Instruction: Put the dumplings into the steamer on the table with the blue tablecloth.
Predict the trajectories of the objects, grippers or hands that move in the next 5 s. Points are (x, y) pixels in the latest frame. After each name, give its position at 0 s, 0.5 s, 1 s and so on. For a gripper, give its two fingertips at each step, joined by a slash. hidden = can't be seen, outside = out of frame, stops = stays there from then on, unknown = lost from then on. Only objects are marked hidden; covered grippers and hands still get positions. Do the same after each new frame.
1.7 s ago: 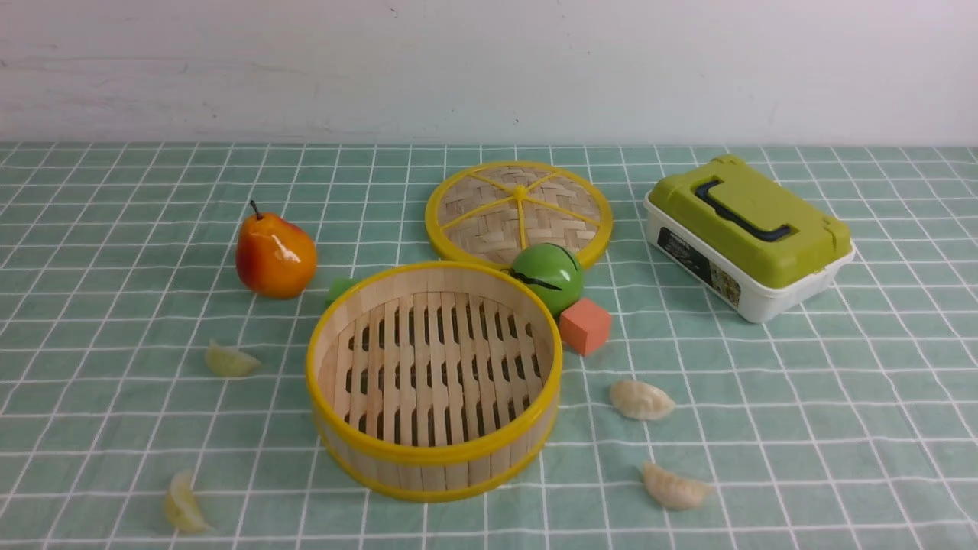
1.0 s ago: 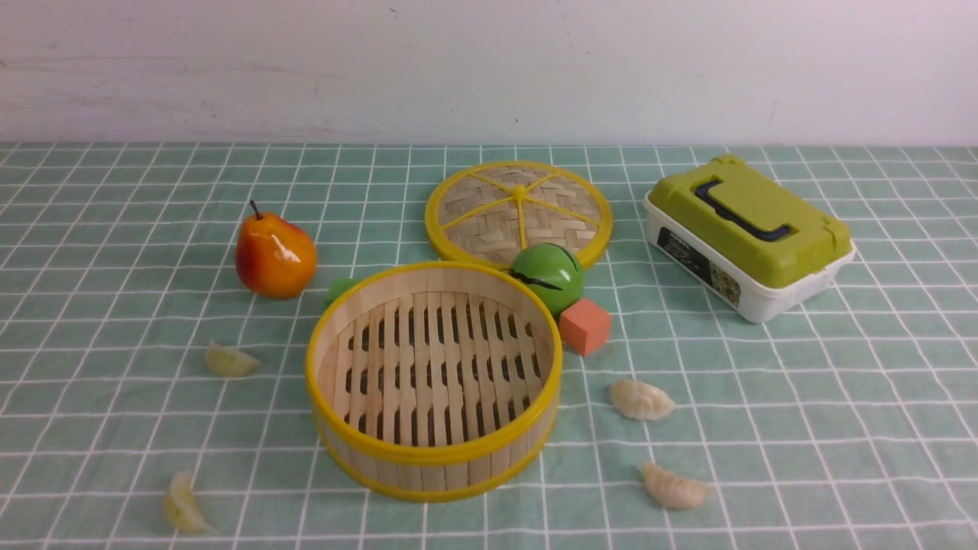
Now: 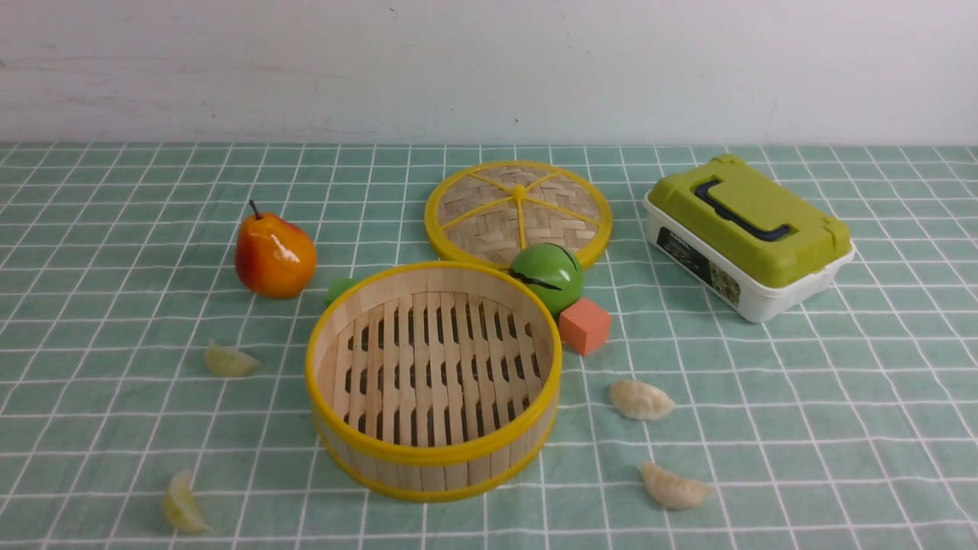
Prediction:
pale green dumpling: (185, 506) (185, 506) (185, 506) (185, 506) (186, 507) (345, 346) (402, 332) stops
pale green dumpling: (231, 361) (231, 361) (231, 361) (231, 361) (231, 361) (231, 361) (231, 361) (231, 361) (231, 361) (358, 282) (436, 320)
robot's left gripper: outside outside (107, 421)/(107, 421) (159, 464)/(213, 446) (170, 502)/(195, 495) (363, 295)/(386, 292) (391, 331)/(426, 328) (187, 315)/(243, 301) (199, 369)/(244, 350) (306, 264)/(332, 261) (460, 338)/(484, 344)
robot's right gripper: outside outside outside (810, 493)/(812, 492) (798, 494)/(801, 493) (795, 489)/(800, 488) (794, 490)/(800, 488) (789, 491)/(795, 488) stops

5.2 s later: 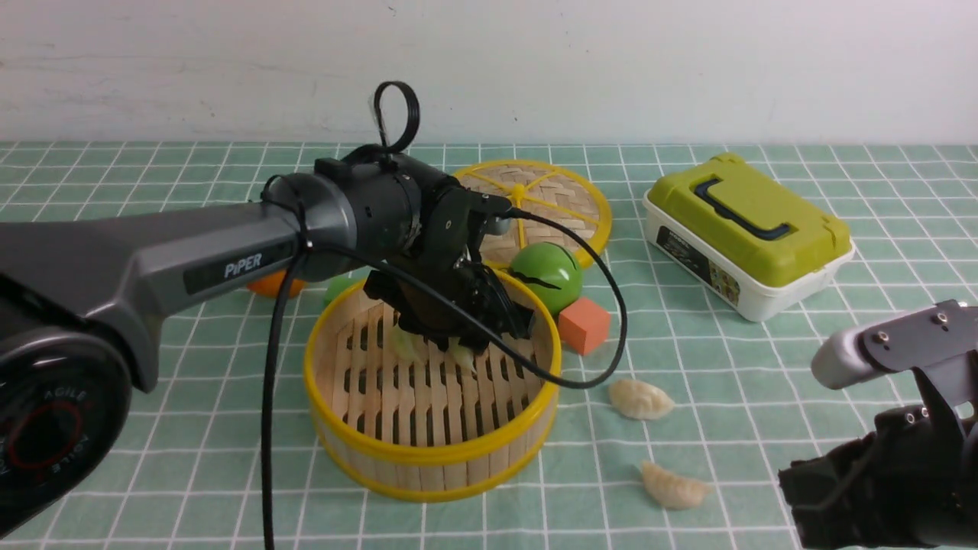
cream dumpling: (674, 487) (674, 487) (680, 487) (616, 434) (405, 388) (400, 397) stops
cream dumpling: (642, 400) (642, 400) (642, 400) (642, 400) (642, 400) (642, 400) (642, 400) (632, 384) (559, 293) (471, 400) (466, 405)
robot's left gripper: (453, 339)/(487, 349) (394, 187)/(432, 196) (119, 193)/(119, 193) outside outside outside outside stops
robot's right gripper: (784, 487)/(795, 482) (707, 466)/(744, 435) (648, 487)/(673, 459) (567, 389)/(584, 382) (382, 368)/(401, 365) (368, 368)/(415, 364) (643, 357)/(671, 329) (626, 403)/(641, 390) (540, 282)/(560, 277) (448, 388)/(473, 382) (591, 204)/(594, 203)

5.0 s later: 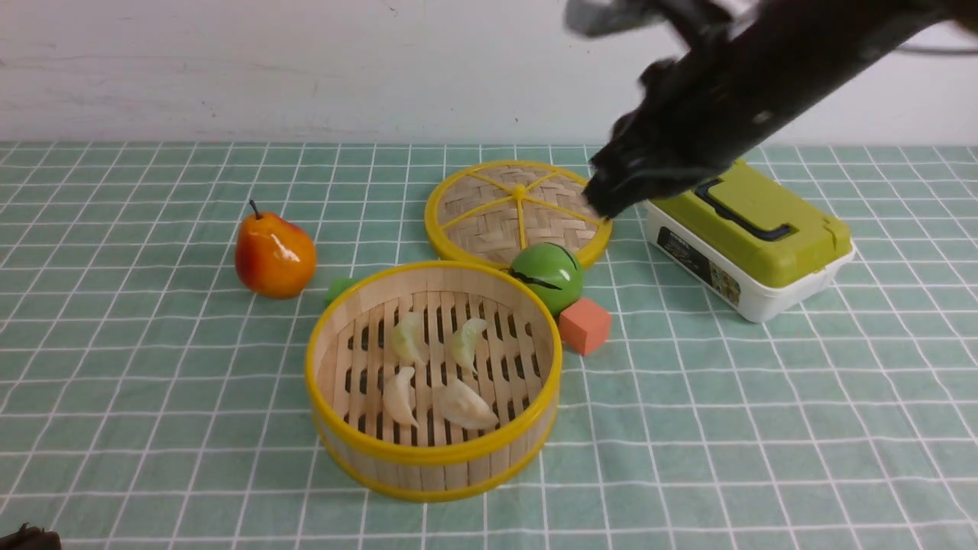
robot's right gripper: (591, 204)/(594, 203) (901, 190)/(903, 189) (905, 502)/(908, 501) outside outside stops

